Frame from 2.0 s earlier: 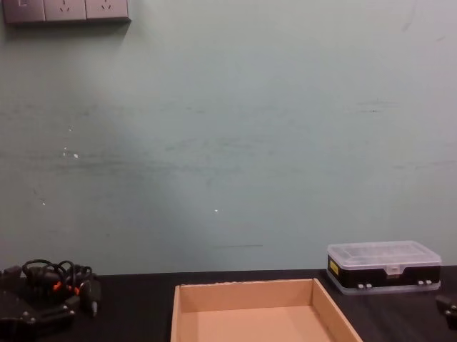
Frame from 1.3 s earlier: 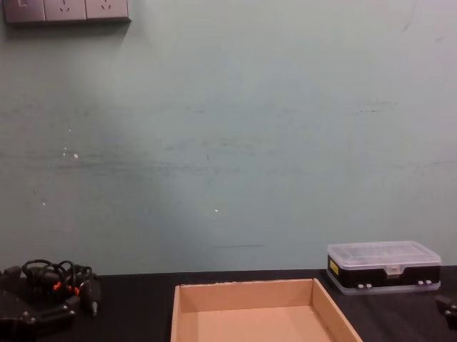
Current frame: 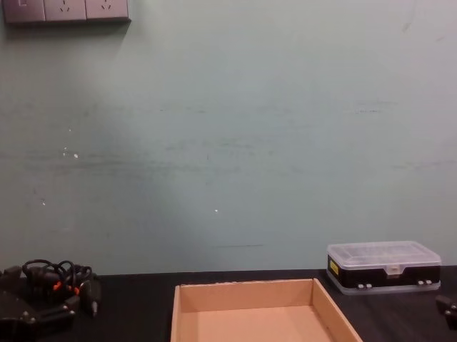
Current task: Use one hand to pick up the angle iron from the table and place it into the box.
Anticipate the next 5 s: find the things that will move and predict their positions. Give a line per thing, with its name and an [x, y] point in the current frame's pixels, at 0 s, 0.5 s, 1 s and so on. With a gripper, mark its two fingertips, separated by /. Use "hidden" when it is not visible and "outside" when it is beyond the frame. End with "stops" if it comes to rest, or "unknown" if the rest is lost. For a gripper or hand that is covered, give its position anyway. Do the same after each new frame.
robot's right gripper: [443, 304]/outside [436, 303]/outside [413, 317]/outside outside outside outside outside outside outside outside [374, 285]/[401, 276]

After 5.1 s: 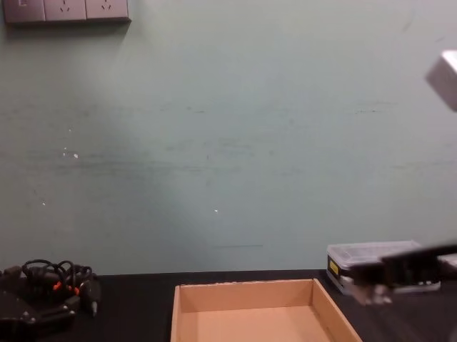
silver angle bracket: [368, 287] [319, 294] [301, 301] [300, 314] [300, 320] stops
robot's right gripper: [356, 274]/[382, 265] [299, 282]/[322, 274] [284, 294]/[305, 285] [283, 309]/[304, 300] [280, 313]/[308, 301] [271, 314]/[316, 294] [271, 295]/[319, 274] [311, 321]/[362, 293] outside outside outside

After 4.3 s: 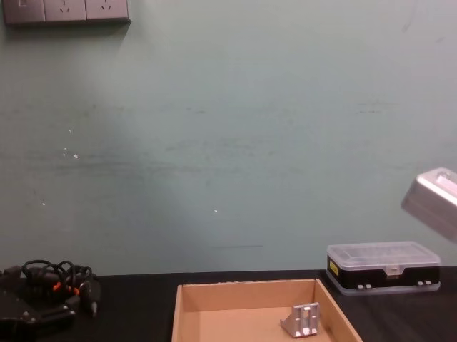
silver angle bracket: hidden hidden hidden hidden hidden [334, 339] [291, 307] [264, 316] [262, 327] [262, 333] [264, 334]
robot's right gripper: outside outside outside outside outside outside [286, 318]/[311, 300] [257, 325]/[280, 309] [251, 337]/[274, 321] [253, 340]/[276, 325] outside/[284, 319]

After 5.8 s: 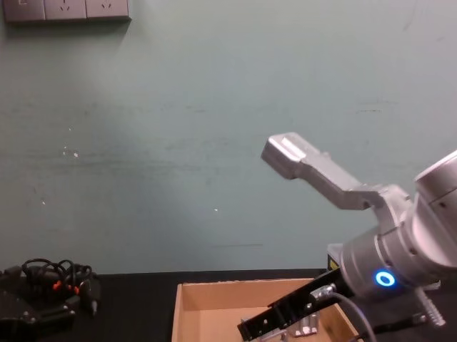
robot's right gripper: [244, 334]/[288, 305] [263, 338]/[308, 303] outside outside outside outside outside outside outside outside outside/[259, 320]

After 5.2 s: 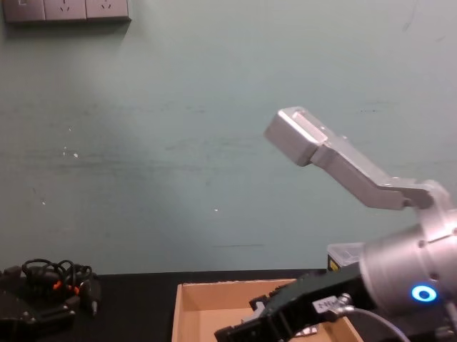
silver angle bracket: [250, 328] [226, 331] [224, 337] stops
robot's right gripper: [223, 340]/[253, 310] [203, 336]/[233, 310] outside/[232, 316] outside/[236, 311] outside/[236, 311] [201, 326]/[242, 291] [260, 297]/[309, 267] [288, 294]/[340, 263] [329, 303]/[379, 270] [436, 306]/outside [442, 305]/outside

